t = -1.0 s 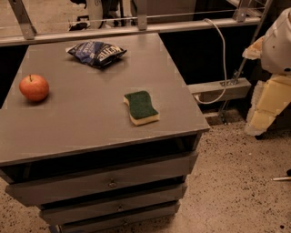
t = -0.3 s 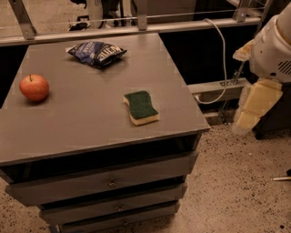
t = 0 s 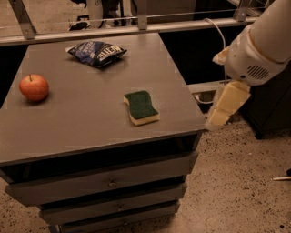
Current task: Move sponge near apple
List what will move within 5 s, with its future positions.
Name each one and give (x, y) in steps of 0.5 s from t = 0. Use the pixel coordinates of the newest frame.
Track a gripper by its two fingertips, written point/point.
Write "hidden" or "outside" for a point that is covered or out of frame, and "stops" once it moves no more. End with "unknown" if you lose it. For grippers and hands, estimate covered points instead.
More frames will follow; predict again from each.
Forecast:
green and yellow sponge: (141, 108) (141, 108) (141, 108) (141, 108) (141, 108) (140, 105) (138, 93) (137, 91) (113, 81) (85, 76) (66, 73)
robot gripper with yellow fingers: (211, 127)/(214, 60) (177, 121)/(190, 66) (158, 123)/(176, 73) (147, 126)/(166, 81) (141, 127)/(159, 90) (141, 119)/(150, 96) (141, 104)/(146, 87) (139, 101)/(145, 85) (117, 92)/(122, 75) (89, 87)/(95, 69) (70, 83)/(76, 66)

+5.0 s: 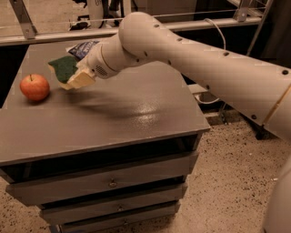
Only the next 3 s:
green and yellow sponge: (66, 73) (67, 73) (67, 77) (69, 80) (72, 84) stops
robot gripper with yellow fingers: (70, 83)/(76, 66) (70, 83)/(76, 66) (70, 86)/(76, 70) (71, 89)/(77, 72) (70, 92)/(80, 71) (75, 101)/(97, 56) (87, 101)/(112, 55)

